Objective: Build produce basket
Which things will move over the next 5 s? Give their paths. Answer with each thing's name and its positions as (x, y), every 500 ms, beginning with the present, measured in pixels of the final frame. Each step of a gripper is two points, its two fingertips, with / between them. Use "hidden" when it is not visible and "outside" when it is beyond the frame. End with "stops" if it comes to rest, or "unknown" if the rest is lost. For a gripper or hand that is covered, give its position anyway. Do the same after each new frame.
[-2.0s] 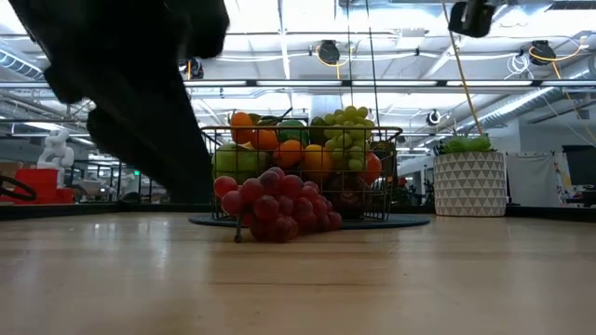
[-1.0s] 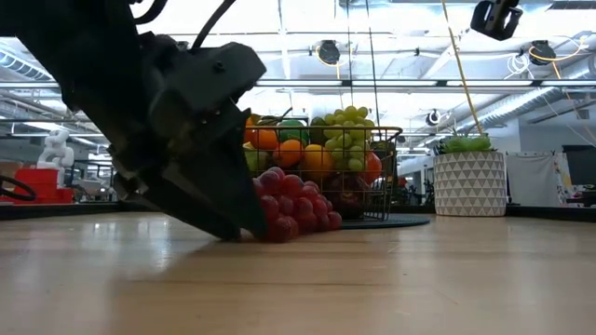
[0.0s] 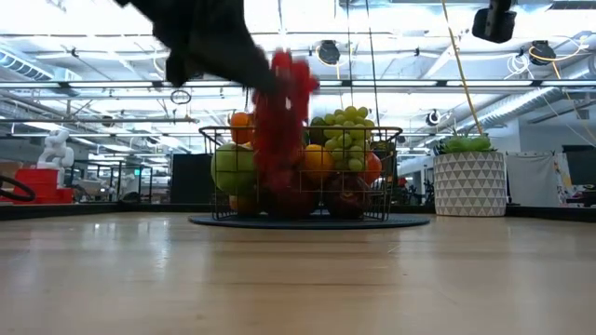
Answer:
red grape bunch: (282, 119) (269, 26) (248, 4) (244, 2) (234, 1) (226, 1) hidden hidden hidden hidden (319, 107)
robot's left gripper: (277, 101)/(277, 100) outside outside outside outside outside outside outside outside outside (315, 57)/(315, 55)

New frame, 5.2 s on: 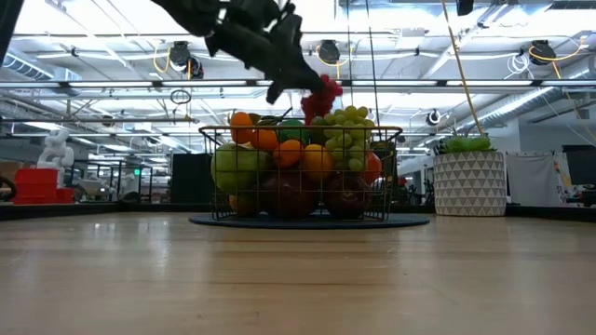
red grape bunch: (319, 107) (316, 113) (292, 125) stops
robot's left gripper: (323, 82)/(323, 82) (312, 101)/(313, 99) (275, 124)/(275, 122) (257, 117)/(261, 107) (240, 63)/(242, 53) (233, 22)/(233, 21) (202, 44)/(201, 41) (205, 33)/(205, 32) (187, 40)/(187, 40) (182, 42)/(182, 42) (184, 45)/(183, 45)
robot's right gripper: outside outside outside outside outside outside (436, 47)/(436, 47) (453, 84)/(453, 84) (472, 82)/(472, 82) (478, 63)/(478, 63) (469, 66)/(469, 66)

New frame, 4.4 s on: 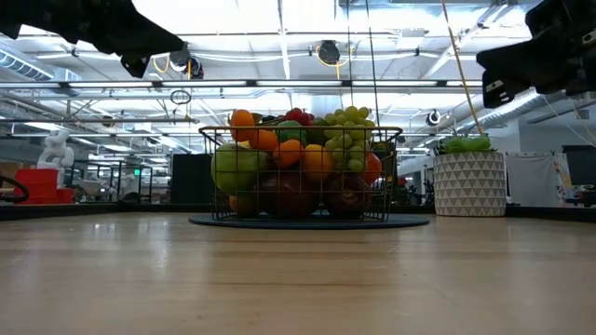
robot's left gripper: (182, 43)/(182, 42) (183, 45)/(183, 45) (184, 46)/(184, 46) (167, 67)/(167, 66) (152, 71)/(152, 70) (145, 77)/(145, 77) (142, 79)/(142, 79) (137, 69)/(136, 69) stops
robot's right gripper: (479, 69)/(479, 69) (469, 66)/(469, 66) (472, 86)/(472, 86) (472, 83)/(472, 83) (471, 75)/(471, 75) stops

